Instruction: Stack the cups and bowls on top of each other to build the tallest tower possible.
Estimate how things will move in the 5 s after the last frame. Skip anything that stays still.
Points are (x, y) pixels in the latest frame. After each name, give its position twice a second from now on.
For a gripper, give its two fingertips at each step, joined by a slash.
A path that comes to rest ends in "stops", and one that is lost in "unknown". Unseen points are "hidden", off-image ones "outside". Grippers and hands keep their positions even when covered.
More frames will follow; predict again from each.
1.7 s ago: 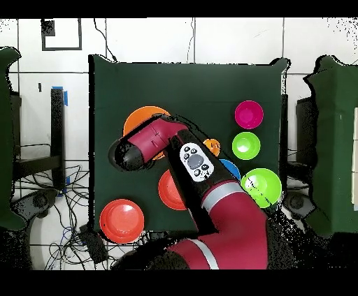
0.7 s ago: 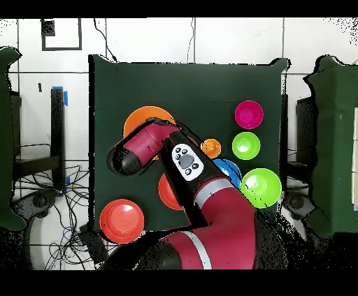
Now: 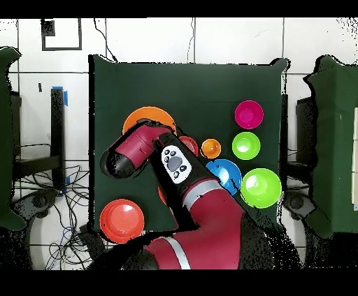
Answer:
gripper: (133, 142)/(133, 142) (135, 142)/(135, 142) (139, 141)/(139, 141) (139, 141)/(139, 141) (139, 138)/(139, 138) (139, 134)/(139, 134) (141, 135)/(141, 135) (147, 136)/(147, 136) (149, 137)/(149, 137) (151, 139)/(151, 139) (149, 141)/(149, 141)

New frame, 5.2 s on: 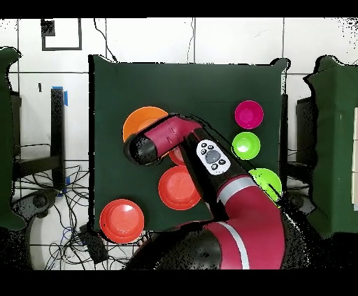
gripper: (149, 142)/(149, 142) (148, 142)/(148, 142) (146, 143)/(146, 143) (143, 143)/(143, 143) (140, 143)/(140, 143) (138, 138)/(138, 138) (140, 133)/(140, 133) (141, 133)/(141, 133) (142, 134)/(142, 134) (139, 139)/(149, 136) (140, 141)/(150, 138)

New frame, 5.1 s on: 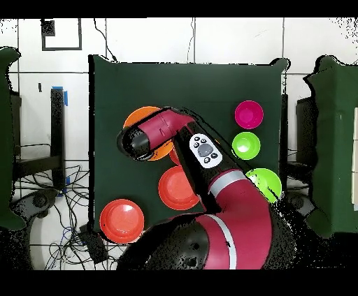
gripper: (140, 141)/(150, 138) (146, 139)/(146, 139) (147, 139)/(147, 139) (146, 139)/(146, 139) (146, 139)/(146, 139) (145, 139)/(145, 139) (143, 139)/(143, 139) (142, 139)/(142, 139) (135, 143)/(145, 140) (135, 143)/(145, 140) (134, 139)/(144, 136)

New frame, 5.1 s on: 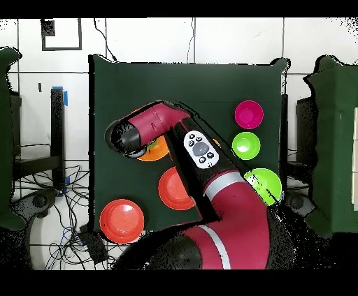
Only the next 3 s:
gripper: (134, 139)/(144, 136) (134, 141)/(144, 138) (144, 140)/(155, 138) (172, 147)/(183, 144) (198, 157)/(209, 153) (212, 173)/(223, 170) (201, 161)/(211, 157)

